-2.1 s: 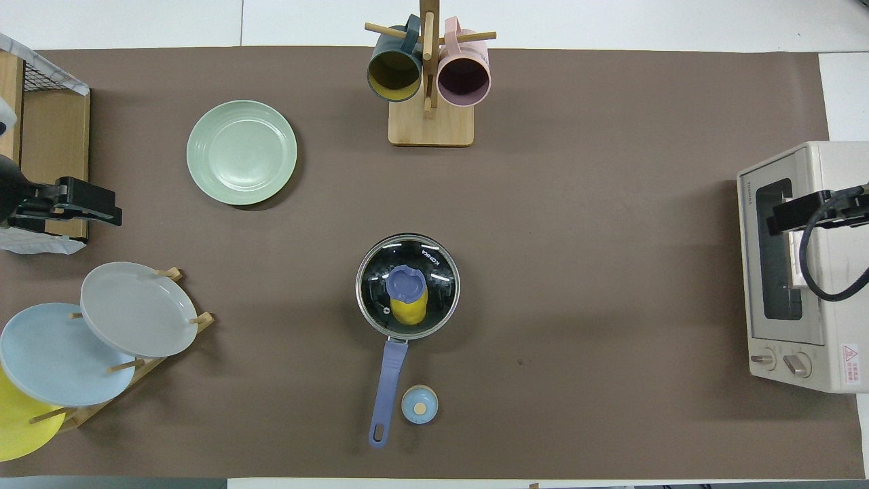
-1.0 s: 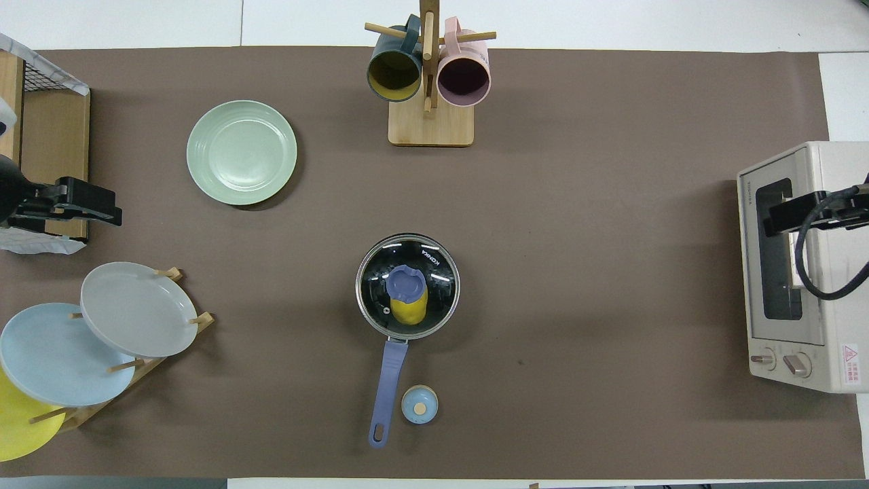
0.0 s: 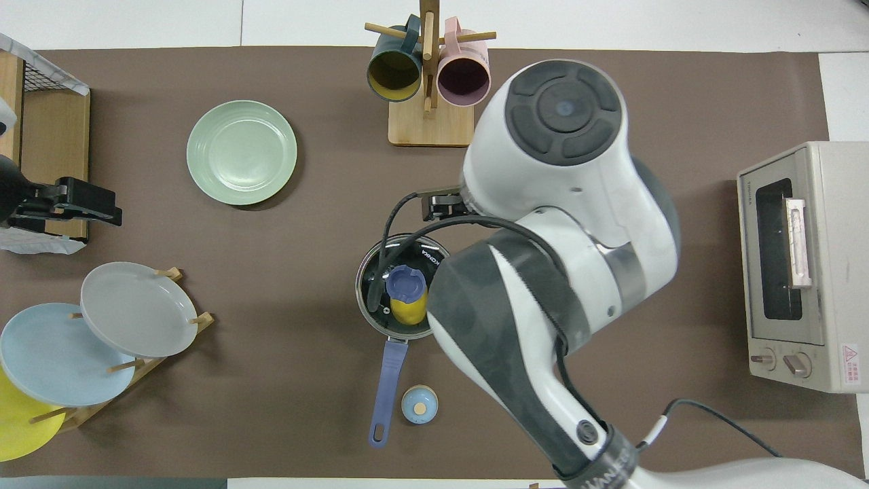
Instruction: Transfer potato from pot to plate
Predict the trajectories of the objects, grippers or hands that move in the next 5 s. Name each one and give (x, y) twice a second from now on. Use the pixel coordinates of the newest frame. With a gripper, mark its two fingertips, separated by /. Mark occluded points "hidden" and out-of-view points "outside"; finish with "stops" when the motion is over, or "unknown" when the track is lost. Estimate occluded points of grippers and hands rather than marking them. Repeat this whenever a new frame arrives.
glass lid with blue knob: (407, 285) hidden hidden hidden hidden (450, 247) (566, 204) (633, 203) (637, 227) stops
robot's left gripper: (113, 216)/(38, 222) (113, 216)/(38, 222) (113, 216)/(38, 222) (113, 216)/(38, 222) (114, 216)/(39, 222) (126, 214)/(52, 218) (313, 269)/(243, 274) (419, 309)/(363, 318) (428, 306)/(377, 314) (431, 303)/(382, 311) (434, 300)/(386, 309)
robot's right gripper: (511, 210)/(447, 215) (428, 253)/(371, 259) (437, 269)/(382, 276) (440, 278)/(387, 284) (431, 278)/(394, 283) (468, 237)/(430, 245) (594, 189)/(559, 202) (663, 195)/(630, 203) (665, 213)/(628, 220) (740, 190)/(681, 203) (798, 207)/(728, 222)

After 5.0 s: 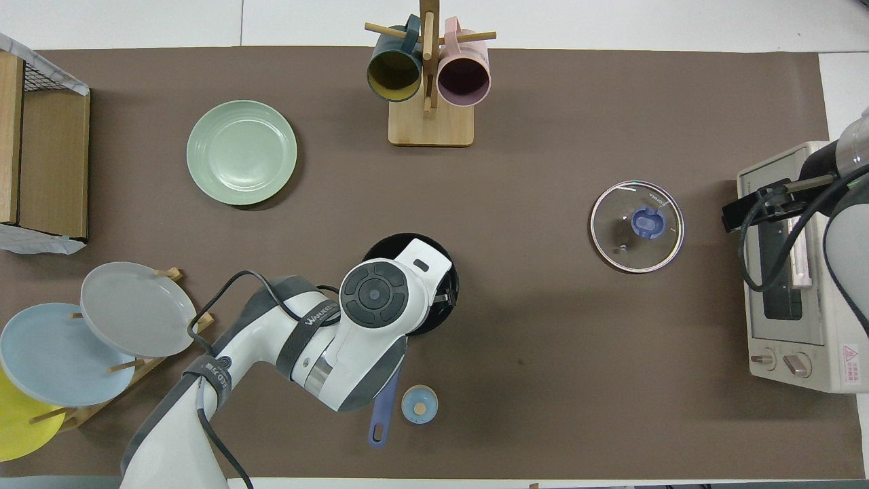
yellow potato: hidden hidden hidden (392, 279) (297, 216) (233, 158) (242, 160) stops
robot's left gripper: (434, 300)/(386, 309) (426, 301)/(395, 307) (424, 301)/(395, 306) (403, 272)/(370, 281) (294, 199)/(259, 207) (243, 155)/(214, 159) (251, 162)/(223, 165) (238, 144)/(188, 150) (110, 163)/(40, 174) (89, 221)/(11, 230) (119, 224)/(46, 232)
robot's right gripper: (798, 207)/(729, 222) (805, 208)/(736, 222) (809, 219)/(740, 233) (814, 220)/(743, 230) (816, 217)/(744, 227) (823, 216)/(751, 225) stops

